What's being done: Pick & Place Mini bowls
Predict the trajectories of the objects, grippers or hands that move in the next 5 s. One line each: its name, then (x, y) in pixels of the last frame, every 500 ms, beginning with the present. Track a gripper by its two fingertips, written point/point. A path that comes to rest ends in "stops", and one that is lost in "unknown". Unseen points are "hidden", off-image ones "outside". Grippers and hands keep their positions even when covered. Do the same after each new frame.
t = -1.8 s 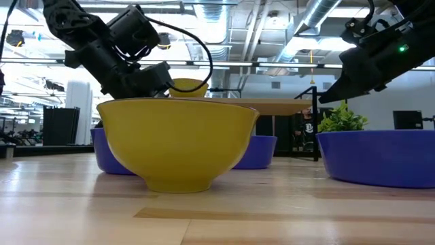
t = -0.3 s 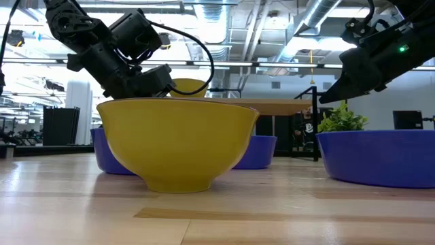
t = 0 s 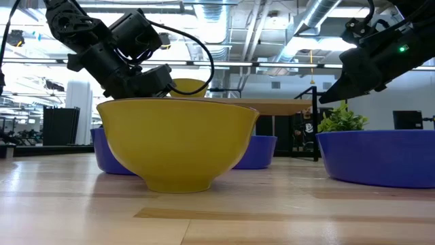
yellow bowl: hidden hidden hidden hidden hidden hidden hidden hidden hidden (194, 104) (196, 83)
robot's left gripper: (175, 137)/(175, 137) (176, 136)/(175, 136) (176, 136)/(176, 136) (177, 134)/(177, 135) (178, 134)/(177, 135) (178, 134)/(177, 135) (179, 132)/(179, 132) (181, 111)/(181, 112) (180, 103)/(180, 104) (181, 99)/(181, 99) (187, 80)/(186, 80)
robot's right gripper: (320, 102)/(320, 102) (320, 102)/(320, 102) (320, 102)/(320, 102) (320, 104)/(320, 104) (314, 47)/(314, 47) stops

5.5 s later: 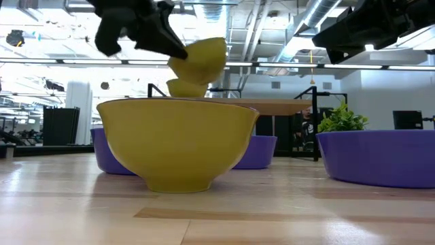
yellow bowl: (198, 61) (182, 42) (186, 35) (190, 62) (187, 69) (186, 74) (186, 76) (186, 76) (186, 77) (187, 79) (187, 81)
robot's left gripper: (185, 52)/(185, 52) (175, 33)/(174, 34) (181, 27)/(181, 27) (187, 53)/(187, 53) (184, 64)/(184, 64) (184, 67)/(184, 67) stops

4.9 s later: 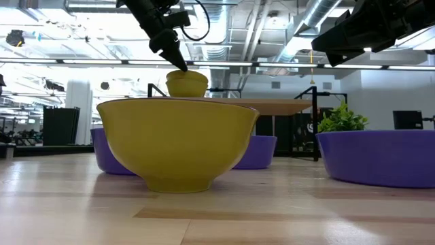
robot's left gripper: (185, 67)/(185, 68) (184, 67)/(184, 69) (187, 65)/(185, 68) (183, 40)/(183, 44) (173, 36)/(177, 42) (181, 52)/(185, 57) (180, 56)/(185, 61) (181, 58)/(185, 63) (166, 46)/(171, 51) (179, 35)/(182, 38) (175, 37)/(173, 40)

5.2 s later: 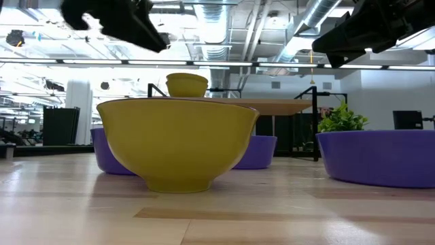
yellow bowl: (177, 142) (177, 142) (177, 142) (177, 142) (177, 142) (178, 142) (179, 142) (178, 142) (177, 142) (184, 142) (186, 126)
robot's left gripper: (164, 46)/(159, 47) (127, 43)/(103, 27) (124, 37)/(95, 17) (124, 33)/(96, 12) (124, 31)/(97, 9) (124, 31)/(97, 8) (125, 30)/(98, 7) stops
robot's right gripper: (314, 48)/(314, 48) (314, 43)/(314, 43) (283, 23)/(276, 29) (271, 41)/(263, 45) (258, 90)/(248, 90) (271, 97)/(257, 94) (264, 120)/(250, 114) (264, 116)/(249, 110) (263, 114)/(248, 109) (255, 135)/(240, 129) (248, 132)/(246, 131)

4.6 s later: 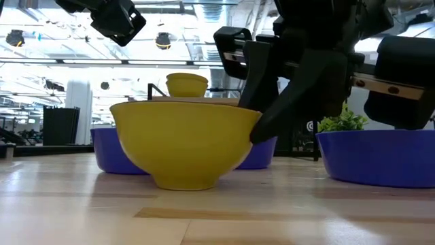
yellow bowl: (186, 142) (186, 122) (187, 103) (165, 58) (156, 41) (154, 40) (152, 40) (154, 39) (161, 43) (169, 54) (183, 51)
robot's left gripper: (126, 28)/(99, 4) (126, 28)/(99, 4) (127, 28)/(98, 7) (134, 64)/(103, 60) (136, 55)/(102, 56) (129, 34)/(88, 37) (129, 31)/(91, 34) (103, 33)/(97, 33) (111, 30)/(109, 30) (119, 37)/(117, 37) (165, 36)/(164, 36)
robot's right gripper: (255, 135)/(240, 128) (248, 132)/(247, 131) (241, 94)/(241, 94) (215, 49)/(215, 49) (203, 31)/(203, 31) (194, 31)/(194, 31) (191, 32)/(191, 32) (193, 30)/(192, 30) (193, 28)/(180, 27) outside (265, 27)/(265, 27)

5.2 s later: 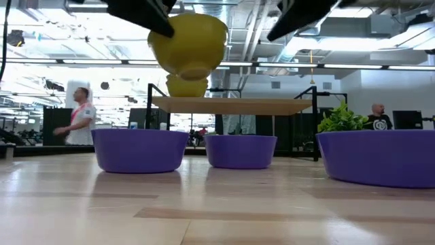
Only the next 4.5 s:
yellow bowl: (188, 46) (193, 41) (198, 36) (196, 45) (192, 58) (189, 68) (186, 70) (186, 70) (185, 73) (186, 77)
robot's left gripper: (172, 30)/(171, 30) (193, 11)/(193, 11) (202, 19)/(202, 19) (191, 42)/(191, 42) (193, 59)/(193, 59) (192, 60)/(192, 61) (190, 63)/(190, 63) (189, 63)/(189, 63) (189, 64)/(189, 64) (189, 70)/(189, 71)
robot's right gripper: (270, 40)/(270, 40) (279, 68)/(279, 68) (281, 75)/(281, 75) (279, 69)/(279, 69) stops

